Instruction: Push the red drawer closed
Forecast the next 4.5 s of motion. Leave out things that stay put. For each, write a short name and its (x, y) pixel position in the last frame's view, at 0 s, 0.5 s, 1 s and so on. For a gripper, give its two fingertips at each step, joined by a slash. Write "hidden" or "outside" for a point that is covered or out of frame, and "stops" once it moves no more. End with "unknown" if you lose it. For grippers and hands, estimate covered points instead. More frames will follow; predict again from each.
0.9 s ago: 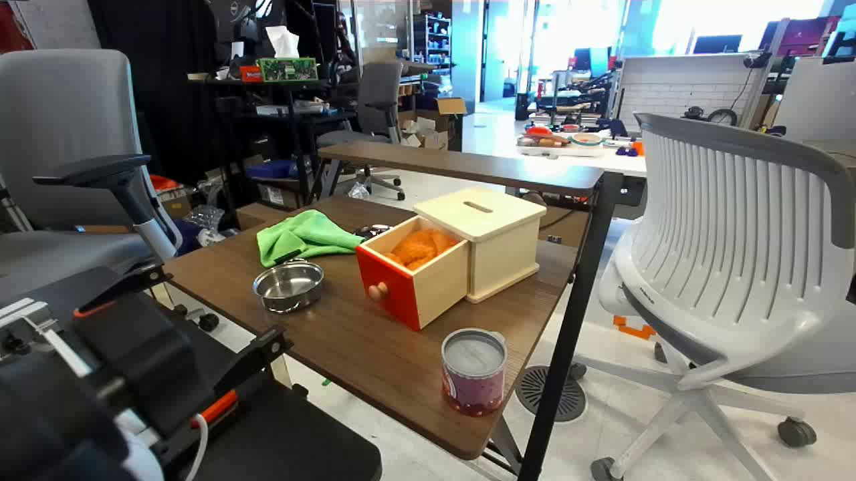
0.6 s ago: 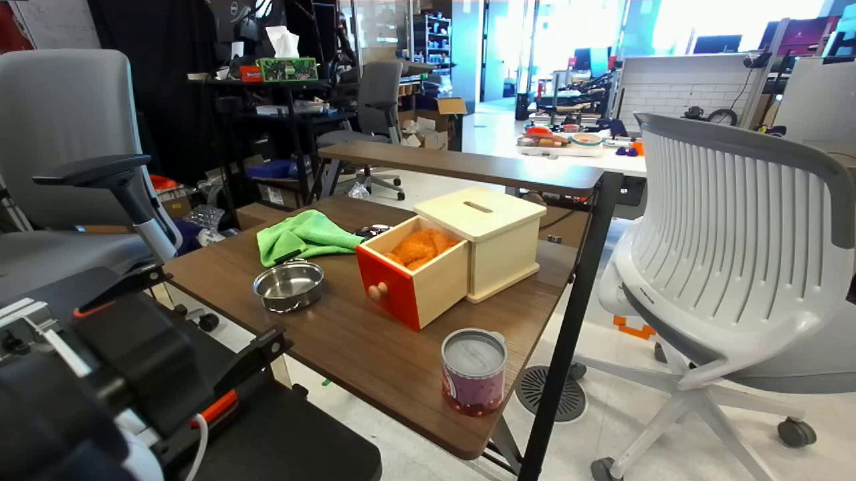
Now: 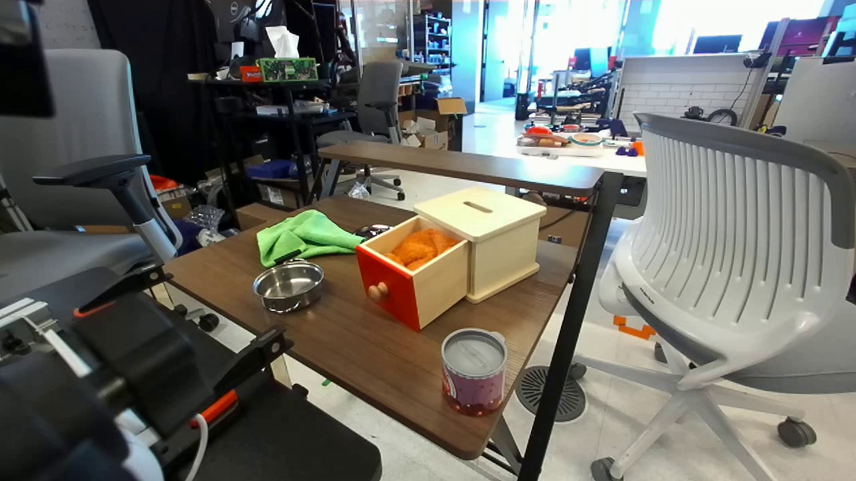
wooden drawer with red front: (413, 273) (413, 273) (413, 273) (413, 273) (413, 273) (422, 268) (433, 263) (457, 252) (471, 246) (471, 246)
orange plush toy: (420, 250) (420, 250) (420, 250) (420, 250) (420, 250) (428, 246) (439, 241) hidden hidden hidden
gripper: (4, 112)/(5, 96) (193, 197)/(158, 177) (321, 228)/(275, 213) (363, 276)/(321, 255) (375, 302)/(340, 276) (394, 295)/(362, 269) (416, 275)/(383, 252) (441, 263)/(410, 240) (454, 262)/(424, 239) (422, 258)/(391, 232)

